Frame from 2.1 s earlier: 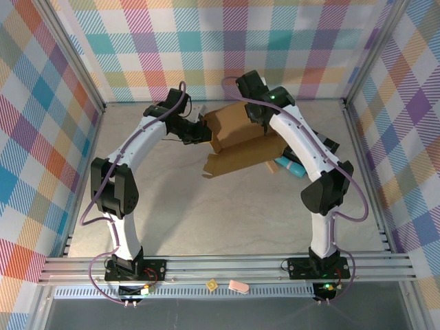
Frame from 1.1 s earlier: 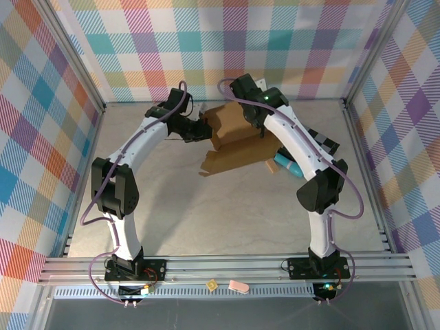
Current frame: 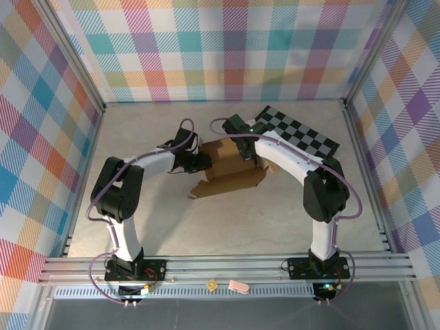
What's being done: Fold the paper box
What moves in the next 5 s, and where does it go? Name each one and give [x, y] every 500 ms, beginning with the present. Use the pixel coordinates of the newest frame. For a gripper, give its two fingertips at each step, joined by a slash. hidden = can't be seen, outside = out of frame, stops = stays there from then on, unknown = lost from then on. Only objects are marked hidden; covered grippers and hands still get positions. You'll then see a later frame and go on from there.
robot's left gripper: [206, 167]/[211, 166] [206, 162]/[207, 162] [204, 162]/[205, 162] [204, 162]/[205, 162] [202, 163]/[205, 163] [194, 160]/[202, 157] [199, 164]/[204, 163] [203, 163]/[204, 163] [201, 164]/[205, 163] [196, 156]/[208, 152] [188, 137]/[200, 131]

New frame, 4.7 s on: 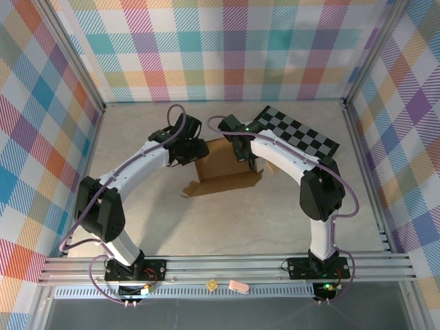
robot's left gripper: [191, 157]/[203, 152] [186, 137]/[198, 131] [176, 130]/[188, 124] [174, 137]/[186, 131] [177, 143]/[190, 137] [187, 146]/[200, 141] [202, 148]/[211, 146] [207, 146]/[207, 146] [209, 144]/[209, 144] [212, 143]/[212, 143] [214, 126]/[220, 141]
robot's right gripper: [254, 151]/[254, 151] [253, 157]/[254, 157] [256, 181]/[257, 181] [242, 193]/[242, 193] [239, 193]/[241, 200] [244, 166]/[250, 179] [249, 151]/[259, 160] [249, 151]/[259, 158] [255, 142]/[265, 149] [257, 152]/[267, 158] [256, 156]/[268, 159]

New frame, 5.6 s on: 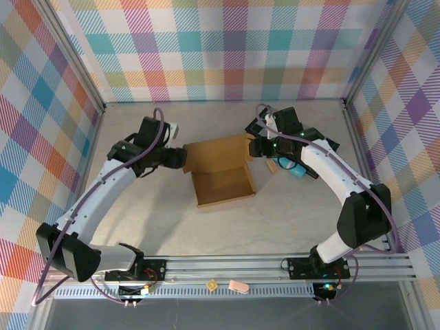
brown cardboard box: [220, 169] [220, 169] [220, 169] [219, 167] [215, 162] [214, 158] [213, 154] [213, 154] [214, 159] [218, 163] [223, 165]
robot's left gripper: [164, 152]/[182, 156] [170, 157]/[185, 160] [184, 158]/[189, 159] [187, 156]/[188, 156] [188, 146]/[188, 146] [188, 133]/[188, 133] [187, 135]/[188, 135] [187, 143]/[187, 143] [188, 147]/[188, 147] [194, 148]/[194, 148] [200, 150]/[200, 150]
robot's right gripper: [251, 151]/[264, 150] [247, 151]/[258, 149] [248, 149]/[253, 148] [246, 150]/[246, 149] [245, 148]/[245, 148] [239, 137]/[239, 137] [239, 136]/[239, 136] [238, 141]/[239, 141] [236, 151]/[242, 151] [236, 165]/[247, 168] [243, 165]/[253, 173]

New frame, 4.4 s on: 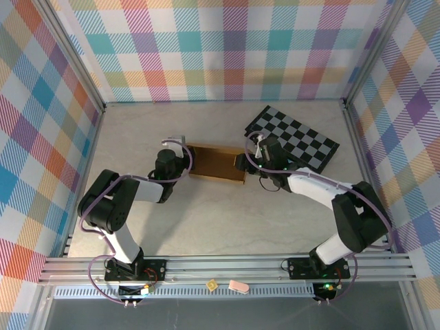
brown cardboard box: [217, 163] [222, 165] [226, 167] [226, 171] stops
robot's left gripper: [193, 148]/[193, 148] [199, 149]/[199, 149] [201, 152]/[201, 152] [191, 174]/[198, 175] [188, 180]/[196, 181] [181, 153]/[192, 146] [187, 164]/[195, 158] [193, 168]/[199, 163] [195, 170]/[199, 167] [196, 175]/[198, 173] [198, 178]/[200, 176]
robot's right gripper: [237, 161]/[248, 163] [239, 169]/[250, 176] [253, 135]/[260, 149] [252, 150]/[258, 162] [261, 154]/[268, 165] [261, 142]/[270, 152] [254, 153]/[264, 161] [251, 160]/[258, 167] [250, 164]/[255, 169] [251, 169]/[255, 172] [251, 171]/[255, 174]

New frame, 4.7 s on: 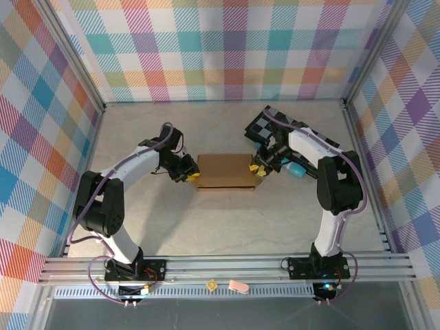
robot's right gripper: [251, 170]/[255, 173] [251, 171]/[255, 174] [252, 176]/[255, 178] [252, 172]/[263, 178] [251, 175]/[258, 180] [252, 177]/[257, 180] [252, 178]/[256, 180] [251, 173]/[262, 179] [246, 166]/[255, 174] [252, 163]/[261, 171] [243, 163]/[251, 171]

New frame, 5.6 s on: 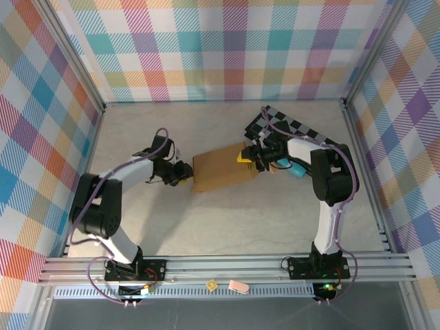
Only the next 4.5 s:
brown cardboard box: [223, 168] [228, 167] [228, 170] [229, 173] [229, 172] [229, 173] [226, 181] [222, 187] stops
robot's left gripper: [186, 180]/[192, 176] [204, 159]/[213, 163] [213, 168]/[218, 183] [218, 172]/[220, 186] [217, 172]/[219, 186] [217, 174]/[218, 183] [213, 180]/[214, 189] [209, 184]/[211, 193] [209, 180]/[211, 189] [209, 179]/[211, 189]
robot's right gripper: [239, 160]/[243, 167] [244, 159]/[248, 168] [247, 161]/[251, 170] [247, 165]/[251, 174] [247, 166]/[251, 175] [247, 165]/[252, 177] [256, 151]/[266, 170] [259, 162]/[267, 163] [257, 170]/[265, 166] [252, 172]/[260, 167]

